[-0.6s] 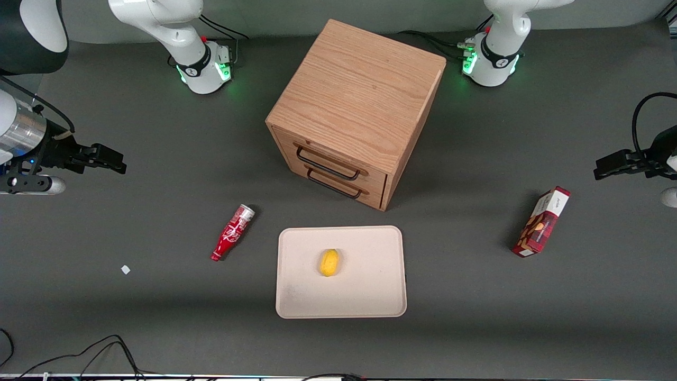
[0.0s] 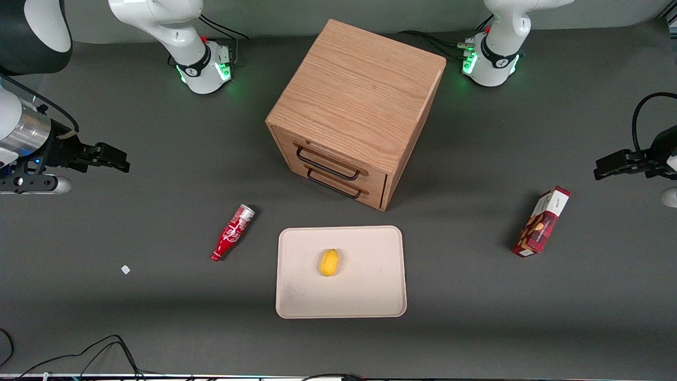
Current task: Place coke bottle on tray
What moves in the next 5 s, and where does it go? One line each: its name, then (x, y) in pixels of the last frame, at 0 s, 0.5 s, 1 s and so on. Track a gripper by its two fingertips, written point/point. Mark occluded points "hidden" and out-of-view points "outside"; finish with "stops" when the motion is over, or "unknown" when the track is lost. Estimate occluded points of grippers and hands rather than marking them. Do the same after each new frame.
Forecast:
red coke bottle: (234, 231) (234, 231) (234, 231) (234, 231) (234, 231) (234, 231) (234, 231) (235, 232) (236, 233) (217, 225) (167, 192)
gripper: (90, 169)/(128, 169) (106, 174)/(142, 176) (165, 205)/(196, 215) (200, 214)/(226, 227) (215, 218)/(239, 231) (226, 226)/(248, 238) (226, 226)/(248, 239) (231, 230)/(244, 237) (231, 230)/(244, 237) (213, 224)/(227, 232) (164, 190)/(182, 198)

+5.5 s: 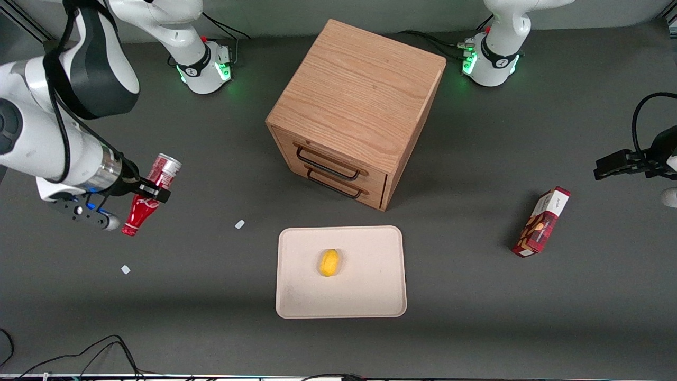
red coke bottle: (151, 193) (216, 232) (268, 263) (286, 273) (289, 274) (292, 274) (296, 274) (296, 274) (297, 274) (301, 274) (304, 274)
gripper: (148, 189)/(167, 197) (212, 229)/(231, 235) (263, 265)/(281, 267) (279, 273)/(296, 272) (281, 274)/(298, 273) (277, 278)/(304, 276) (276, 278)/(305, 277) (276, 279)/(305, 277) (268, 278)/(298, 276) (231, 261)/(263, 263) (158, 218)/(193, 218)

